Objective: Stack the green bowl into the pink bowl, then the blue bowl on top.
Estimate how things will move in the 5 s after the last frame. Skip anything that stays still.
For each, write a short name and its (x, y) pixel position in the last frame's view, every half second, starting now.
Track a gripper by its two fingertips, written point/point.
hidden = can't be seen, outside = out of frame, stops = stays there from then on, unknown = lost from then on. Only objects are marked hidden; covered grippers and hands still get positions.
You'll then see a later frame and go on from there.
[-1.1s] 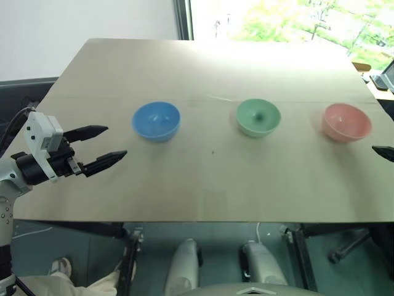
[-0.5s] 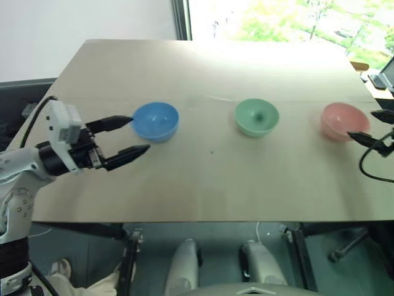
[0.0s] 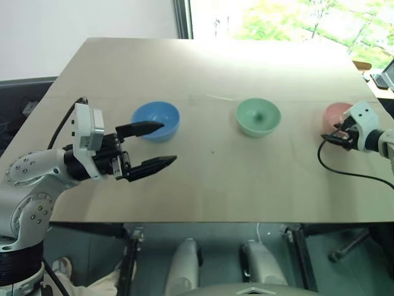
pink bowl: (347, 123) (330, 131) (293, 152) (280, 156) stops
green bowl: (258, 118) (258, 118) (258, 118) (260, 115) (266, 107) (272, 99) (281, 129) (279, 156) stops
blue bowl: (156, 121) (156, 121) (156, 121) (156, 121) (156, 121) (156, 121) (156, 121) (156, 121) (153, 118) (174, 113) (241, 115)
left gripper: (164, 125)/(177, 157) (168, 126)/(179, 159) (168, 129)/(178, 160) (164, 135)/(176, 163) (159, 135)/(175, 162) (154, 135)/(173, 160) (154, 129)/(174, 152) (152, 123)/(172, 145) (150, 126)/(164, 142) (177, 129)/(181, 134) (229, 132)/(230, 137)
right gripper: (320, 136)/(334, 125) (310, 143)/(317, 139) (271, 172)/(281, 162) (254, 173)/(264, 158) (255, 148)/(264, 136) (256, 122)/(263, 115) (263, 140)/(272, 128) (250, 155)/(264, 131) (237, 147)/(251, 118) (257, 152)/(274, 124) (306, 169)/(329, 145)

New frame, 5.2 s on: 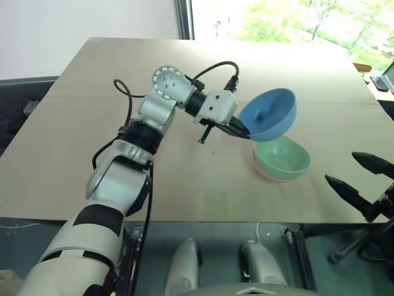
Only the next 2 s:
blue bowl: (268, 115) (276, 130) (283, 147) (284, 150) (284, 150)
left gripper: (250, 133)/(250, 138) (269, 132)/(262, 146) (288, 130)/(273, 153) (256, 126)/(251, 152) (208, 130)/(214, 151)
right gripper: (325, 176)/(352, 153) (328, 181)/(353, 158) (329, 182)/(353, 157) (329, 184)/(351, 159) (335, 187)/(354, 162)

